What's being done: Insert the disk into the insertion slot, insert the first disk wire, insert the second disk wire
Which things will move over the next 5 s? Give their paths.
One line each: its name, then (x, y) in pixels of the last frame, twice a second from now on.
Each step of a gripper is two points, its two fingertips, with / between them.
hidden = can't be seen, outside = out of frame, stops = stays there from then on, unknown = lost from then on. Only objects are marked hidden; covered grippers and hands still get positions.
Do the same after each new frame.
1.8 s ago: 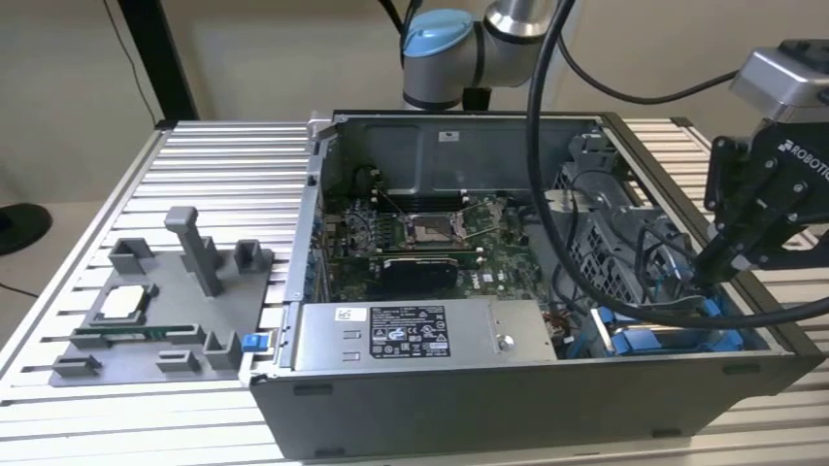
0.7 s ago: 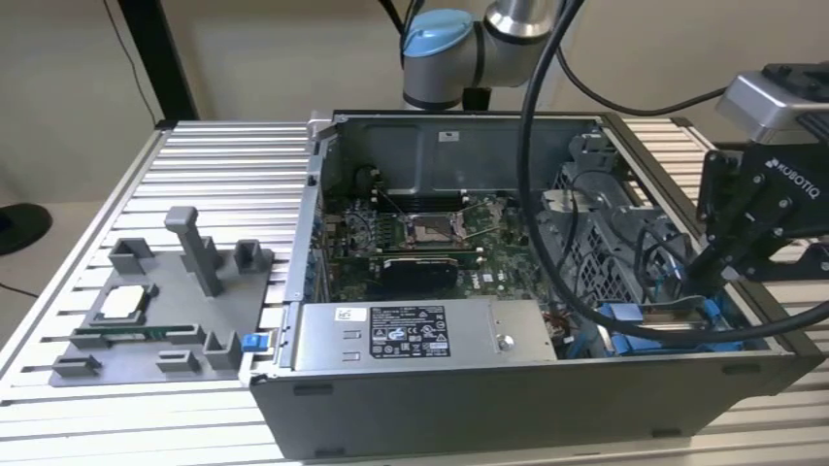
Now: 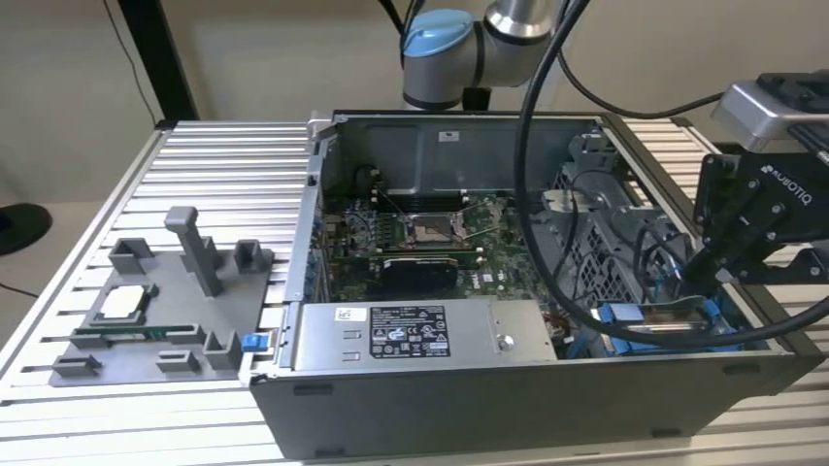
gripper: (696, 282)/(696, 282) (697, 284)/(697, 284) (695, 287)/(695, 287) (693, 289)/(693, 289) (692, 291)/(692, 291) (689, 293)/(689, 293) stops

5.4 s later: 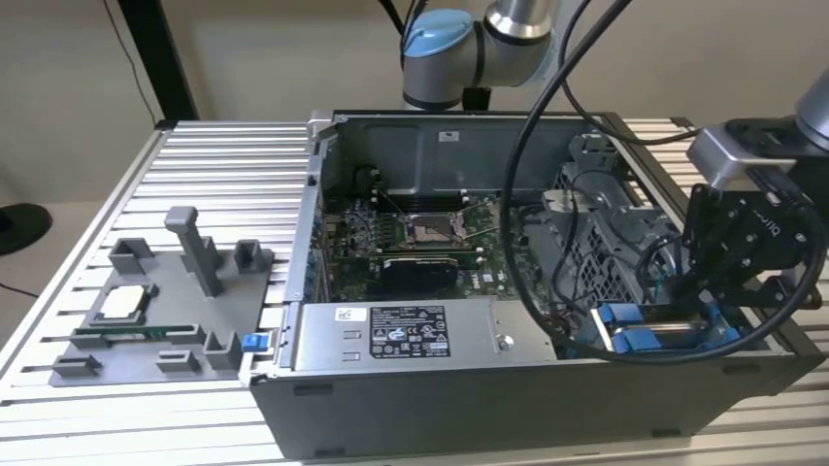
gripper: (683, 301)/(683, 301) (682, 302)/(682, 302) (681, 302)/(681, 302) (682, 302)/(682, 302) (683, 300)/(683, 300) (693, 288)/(693, 288) (703, 278)/(703, 278) (718, 277)/(718, 277) (720, 276)/(720, 276) (716, 266)/(729, 283) (703, 234)/(758, 310)

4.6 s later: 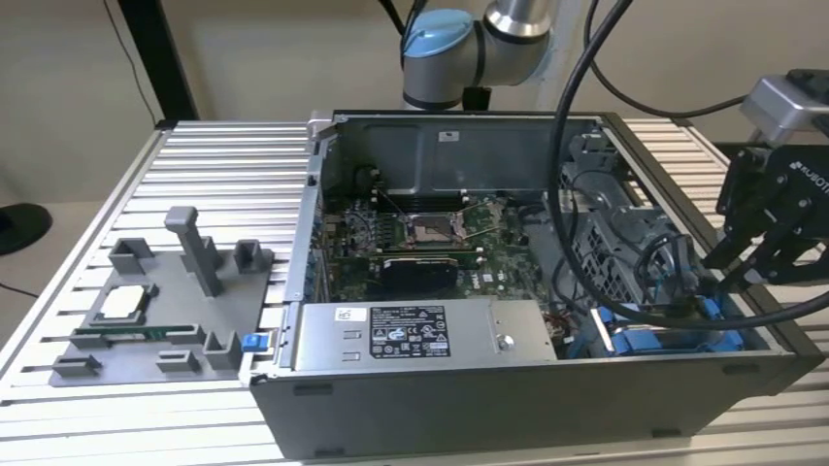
dark disk data cable: (679, 265) (679, 265) (679, 265) (679, 265) (679, 265) (679, 266) (679, 268) (679, 268) (678, 257) (673, 253) (661, 254)
gripper: (704, 232)/(760, 308) (703, 235)/(757, 311) (701, 237)/(755, 312) (697, 239)/(750, 314) (698, 239)/(751, 314) (713, 282)/(713, 282) (713, 282)/(713, 282) (715, 279)/(715, 279) (720, 267)/(720, 267) (706, 263)/(706, 263) (688, 266)/(688, 266)

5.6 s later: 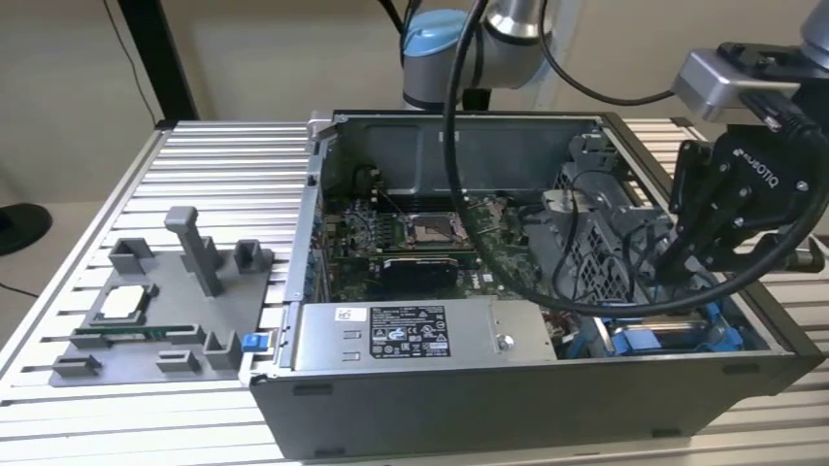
dark disk data cable: (646, 256) (649, 260) (652, 264) (655, 268) stops
gripper: (670, 272)/(670, 272) (667, 280)/(667, 280) (672, 286)/(672, 286) (682, 287)/(682, 287) (689, 287)/(689, 287) (689, 290)/(689, 290) (689, 292)/(689, 292) stops

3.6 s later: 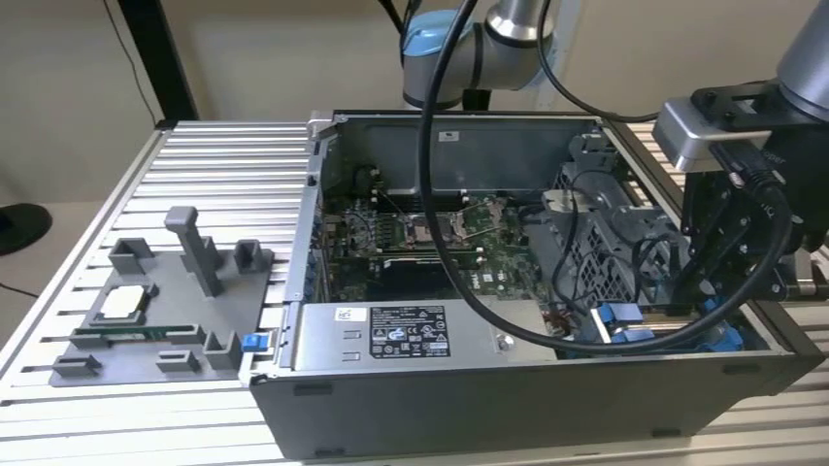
gripper: (688, 292)/(688, 292) (687, 293)/(687, 293) (685, 295)/(685, 295) (683, 293)/(683, 293) (681, 291)/(681, 291) (678, 292)/(678, 292) (675, 292)/(675, 292) stops

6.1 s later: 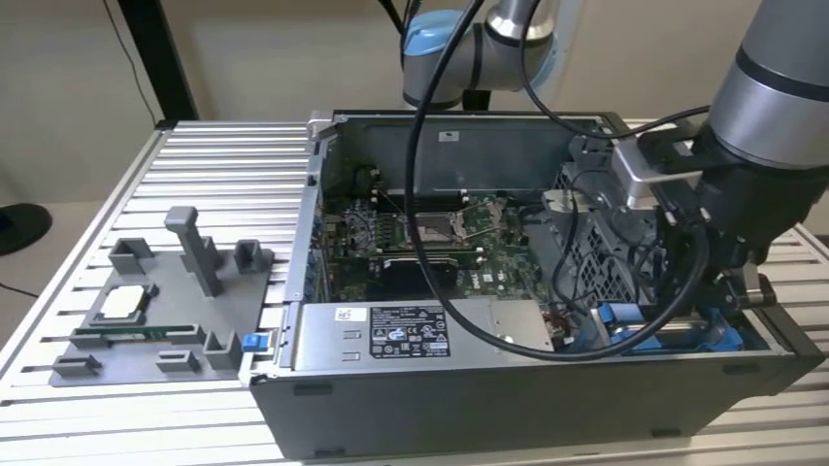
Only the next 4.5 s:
gripper: (669, 297)/(669, 297) (668, 299)/(668, 299) (667, 301)/(667, 301) (667, 302)/(667, 302) (652, 258)/(694, 336) (653, 257)/(696, 335) (661, 245)/(707, 323) (672, 228)/(722, 307) (684, 209)/(739, 289) (688, 203)/(745, 283)

